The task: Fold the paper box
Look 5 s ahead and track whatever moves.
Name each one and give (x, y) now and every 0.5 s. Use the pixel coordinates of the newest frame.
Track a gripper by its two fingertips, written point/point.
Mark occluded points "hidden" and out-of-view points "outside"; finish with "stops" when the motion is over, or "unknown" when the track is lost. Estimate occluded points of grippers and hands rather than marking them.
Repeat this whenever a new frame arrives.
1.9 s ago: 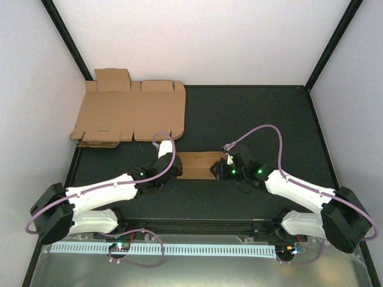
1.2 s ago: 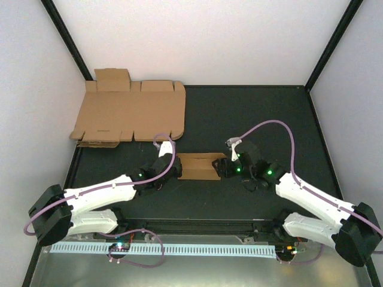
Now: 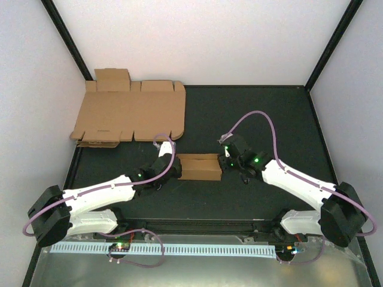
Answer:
robot's right gripper: (219, 159)/(227, 156) (218, 161)/(223, 160) (219, 161)/(223, 161) (220, 161)/(223, 161) (222, 165)/(225, 165) stops

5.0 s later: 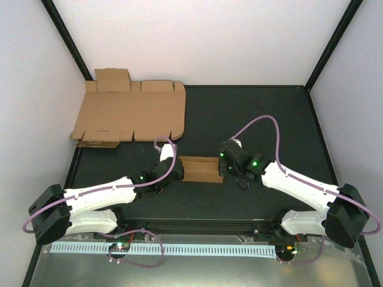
robot's left gripper: (179, 162)/(179, 162) (179, 162)/(179, 162) (179, 162)/(179, 162) (179, 164)/(179, 164) (179, 164)/(179, 164) (170, 172)/(180, 172) (158, 173)/(178, 173) (165, 171)/(177, 172) (169, 167)/(186, 169) (171, 166)/(182, 167) (178, 170)/(181, 170)

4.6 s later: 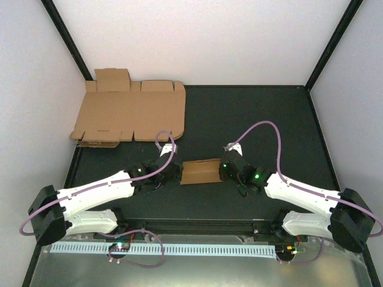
robot's right gripper: (224, 164)/(224, 164) (224, 164)/(224, 164) (224, 164)/(224, 164) (224, 164)/(224, 164) (223, 164)/(224, 163) (223, 164)/(224, 163) (223, 164)/(224, 164) (223, 170)/(237, 168) (225, 165)/(234, 163) (224, 166)/(230, 165) (223, 166)/(227, 165)

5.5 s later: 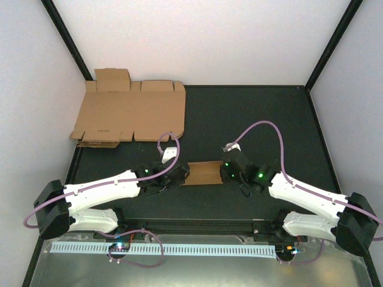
robot's left gripper: (178, 171)/(178, 171) (179, 172)/(179, 172) (179, 173)/(179, 173) (171, 173)/(183, 173) (165, 163)/(180, 162) (171, 168)/(182, 166) (185, 166)/(185, 166) (187, 171)/(187, 171) stops
robot's right gripper: (224, 165)/(224, 165) (223, 166)/(224, 166) (223, 167)/(223, 167) (224, 170)/(230, 169) (223, 160)/(233, 159) (222, 158)/(232, 159) (218, 159)/(218, 159) (216, 168)/(216, 168) (214, 160)/(215, 160) (215, 166)/(215, 166) (215, 165)/(215, 165)

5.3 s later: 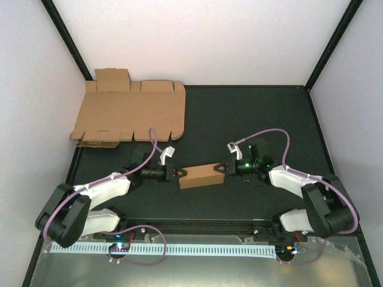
small brown cardboard box: (202, 176) (201, 177) (201, 177) (202, 177) (202, 178) (202, 178) (202, 177) (202, 177) (201, 177) (203, 169) (205, 156)
robot's left gripper: (186, 174)/(186, 174) (186, 170)/(186, 170) (187, 175)/(187, 175) (184, 176)/(184, 176) (184, 174)/(184, 174) (185, 178)/(185, 178) (180, 168)/(189, 170) (192, 164)/(206, 180) (193, 171)/(199, 181) (193, 163)/(199, 174) (193, 152)/(200, 163)
robot's right gripper: (214, 169)/(215, 169) (214, 166)/(214, 166) (214, 170)/(214, 170) (214, 164)/(214, 164) (213, 168)/(213, 168) (214, 167)/(214, 167) (214, 166)/(214, 166) (222, 154)/(222, 154) (226, 154)/(226, 154) (222, 147)/(237, 150) (229, 143)/(241, 157)

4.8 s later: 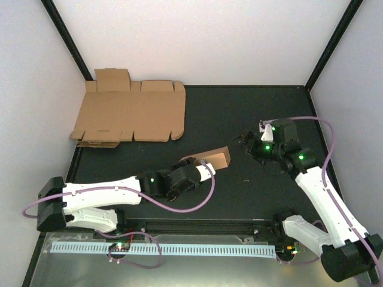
small brown cardboard box: (205, 161) (205, 148) (205, 149) (206, 150) (215, 138) (249, 120) (280, 115) (283, 123) (283, 123) (283, 121) (285, 107)
robot's left gripper: (194, 158)/(200, 170) (195, 150)/(202, 160) (197, 152)/(204, 162) (195, 150)/(206, 166) (190, 158)/(205, 181) (189, 168)/(202, 192) (191, 168)/(203, 190) (189, 166)/(201, 188) (190, 167)/(202, 189) (187, 166)/(198, 188) (186, 165)/(198, 186)
robot's right gripper: (231, 140)/(247, 151) (228, 141)/(235, 157) (228, 138)/(231, 153) (228, 141)/(230, 151) (233, 129)/(236, 138) (265, 119)/(268, 127) (292, 112)/(293, 121) (292, 122)/(296, 141) (278, 141)/(282, 149) (273, 138)/(277, 144) (276, 116)/(281, 122)

